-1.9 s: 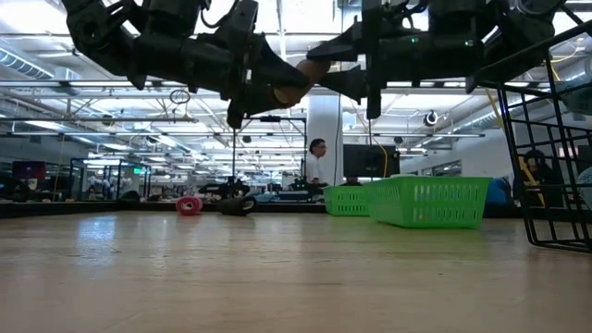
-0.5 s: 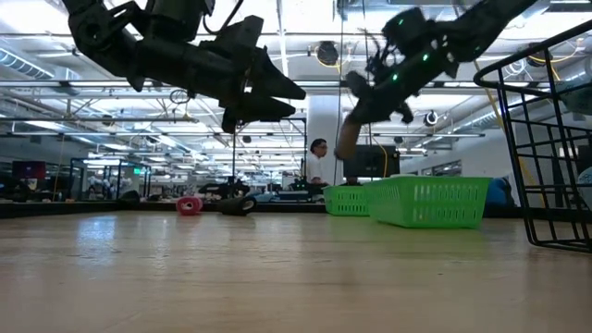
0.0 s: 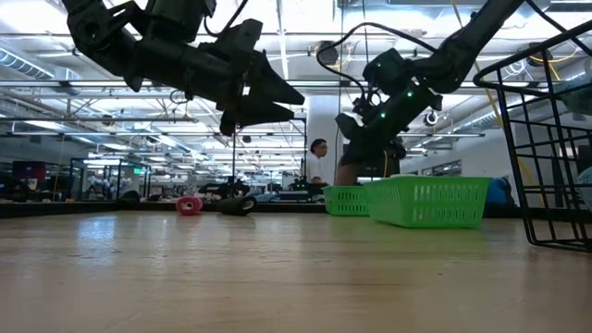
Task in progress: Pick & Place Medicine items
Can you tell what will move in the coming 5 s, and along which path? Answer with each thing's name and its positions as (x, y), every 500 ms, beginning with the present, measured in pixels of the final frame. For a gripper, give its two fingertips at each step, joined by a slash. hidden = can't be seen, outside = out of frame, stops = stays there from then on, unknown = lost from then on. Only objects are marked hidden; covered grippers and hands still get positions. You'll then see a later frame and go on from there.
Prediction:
brown bandage roll: (349, 178) (347, 178) (357, 183) (352, 194) stops
pink bandage roll: (189, 205) (189, 205) (189, 205) (189, 205) (189, 205) (189, 205) (189, 205) (191, 205) (207, 192) (249, 132) (269, 100)
black bandage roll: (236, 206) (236, 206) (236, 206) (236, 206) (236, 206) (236, 206) (236, 206) (236, 206) (245, 206) (270, 204) (267, 206)
robot's left gripper: (295, 113)/(302, 98) (295, 114)/(302, 100) (295, 114)/(302, 100) (294, 115)/(302, 100) (236, 139)/(246, 134) (186, 181)/(212, 179) (173, 210)/(200, 215) (180, 214)/(201, 217) (190, 204)/(198, 206) (239, 137)/(245, 135) (269, 89)/(273, 84)
robot's right gripper: (347, 162)/(350, 163) (341, 159)/(350, 161) (336, 152)/(347, 154) (328, 106)/(338, 111) (339, 47)/(344, 58) (348, 55)/(353, 66) (350, 59)/(354, 71) (350, 59)/(354, 71) (351, 62)/(355, 74) (350, 60)/(355, 73) (333, 70)/(338, 83)

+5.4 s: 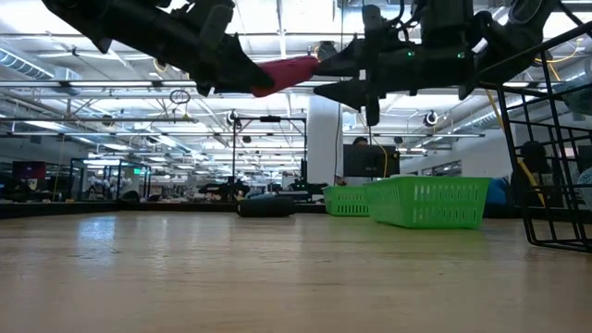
pink bandage roll: (285, 75) (285, 65) (284, 55) (287, 55) (288, 61) (293, 70) (323, 106) (349, 142) (361, 173) (360, 175) (360, 183)
robot's left gripper: (269, 87)/(273, 82) (271, 81)/(275, 76) (273, 69)/(277, 64) (275, 70)/(279, 66) (275, 73)/(280, 70) (275, 75)/(279, 71) (266, 71)/(278, 61) (260, 77)/(274, 67) (258, 86)/(272, 77) stops
robot's right gripper: (313, 73)/(317, 90) (309, 48)/(311, 68) (304, 45)/(311, 75) (299, 29)/(305, 60) (296, 42)/(303, 65) (298, 50)/(301, 57) (310, 68)/(312, 72) (357, 127)/(361, 129) (364, 155)/(368, 156) (358, 155)/(367, 158) (354, 154)/(366, 158)

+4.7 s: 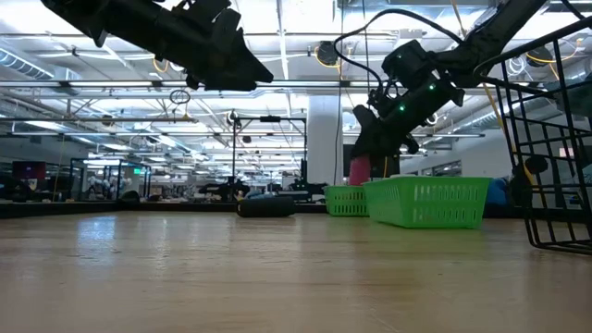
pink bandage roll: (360, 176) (361, 190) stops
robot's left gripper: (258, 86)/(272, 77) (258, 86)/(271, 78) (258, 87)/(271, 78) (258, 87)/(271, 78) (258, 88)/(271, 80) (237, 140)/(253, 132) (245, 186)/(263, 183) (240, 214)/(257, 216) (246, 215)/(252, 216) (257, 176)/(273, 169) (278, 202)/(300, 192)
robot's right gripper: (355, 154)/(365, 157) (354, 152)/(365, 156) (357, 145)/(367, 146) (364, 174)/(370, 174) (365, 180)/(370, 179) (337, 101)/(342, 103) (311, 35)/(317, 46) (308, 45)/(314, 55) (306, 53)/(312, 62) (307, 56)/(313, 65) (308, 58)/(313, 66)

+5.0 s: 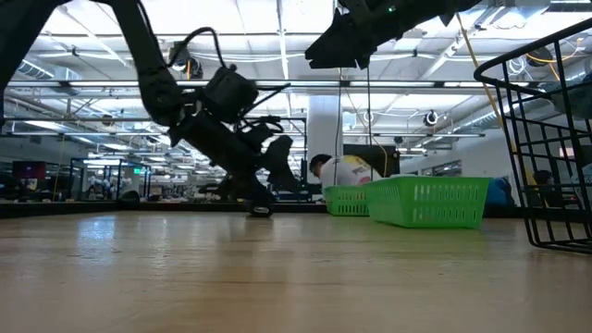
black bandage roll: (259, 207) (239, 207) (232, 207) (233, 207) (243, 192) (273, 118) (297, 44) (281, 81) (272, 97) stops
robot's left gripper: (278, 201)/(300, 191) (219, 183)/(239, 181) (218, 168)/(234, 171) (206, 218)/(220, 227) (216, 220)/(223, 223) (259, 131)/(263, 126) (289, 57)/(288, 42) (273, 95)/(274, 88) (257, 114)/(259, 111) (260, 107)/(261, 105) (260, 108)/(261, 106)
robot's right gripper: (308, 58)/(313, 66) (308, 57)/(313, 66) (308, 58)/(314, 67) (309, 60)/(315, 69) (311, 63)/(317, 73) (318, 76)/(324, 85) (321, 97)/(327, 106) (317, 59)/(317, 75) (302, 46)/(305, 64) (290, 84)/(296, 95) (286, 73)/(293, 88)

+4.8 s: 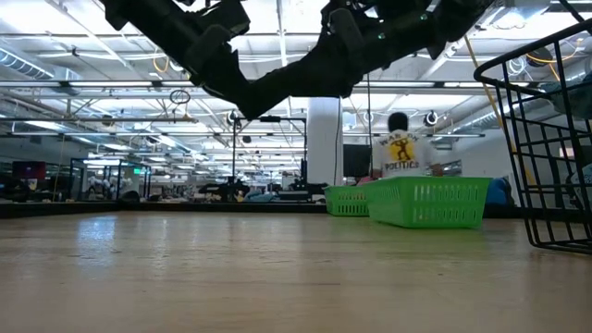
black bandage roll: (275, 92) (270, 99) (266, 106) (264, 111) (263, 114) (263, 111) (267, 79) (309, 109) (339, 144) (354, 157) (356, 161)
robot's left gripper: (260, 107)/(261, 105) (248, 121)/(248, 120) (250, 121)/(252, 118) (245, 128)/(251, 117) (242, 130)/(247, 120) (245, 126)/(250, 114) (249, 86)/(252, 74) (251, 35)/(252, 21) (248, 28)/(249, 15) (251, 37)/(252, 23) (251, 37)/(252, 24)
robot's right gripper: (288, 79)/(295, 93) (286, 65)/(291, 85) (268, 84)/(270, 91) (271, 131)/(270, 120) (267, 117)/(266, 109) (272, 121)/(271, 116) (287, 114)/(287, 113) (320, 105)/(321, 105) (344, 143)/(348, 143) (349, 148)/(354, 149) (356, 162)/(361, 162)

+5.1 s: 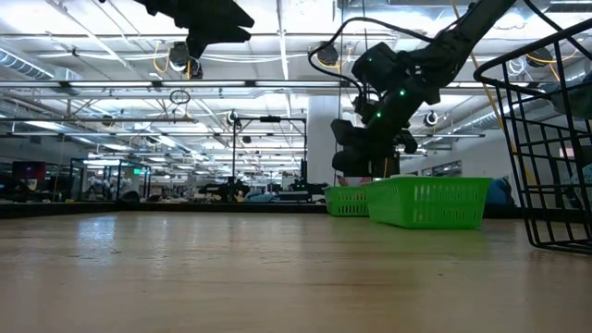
black bandage roll: (356, 162) (351, 181) (350, 183) (350, 183) (350, 182) (346, 181) stops
robot's left gripper: (251, 37)/(252, 24) (251, 37)/(252, 24) (250, 39)/(251, 26) (247, 46)/(248, 33) (249, 41)/(250, 28) (249, 42)/(250, 29) (249, 42)/(250, 29) (220, 32)/(218, 20) (159, 22)/(154, 11) (150, 50)/(147, 40) (148, 63)/(144, 53)
robot's right gripper: (356, 162)/(361, 162) (350, 160)/(365, 162) (338, 162)/(352, 165) (360, 146)/(370, 150) (372, 172)/(376, 172) (355, 159)/(356, 159) (350, 153)/(350, 153) (372, 82)/(372, 83) (436, 60)/(436, 61) (459, 53)/(458, 54) (466, 38)/(465, 40)

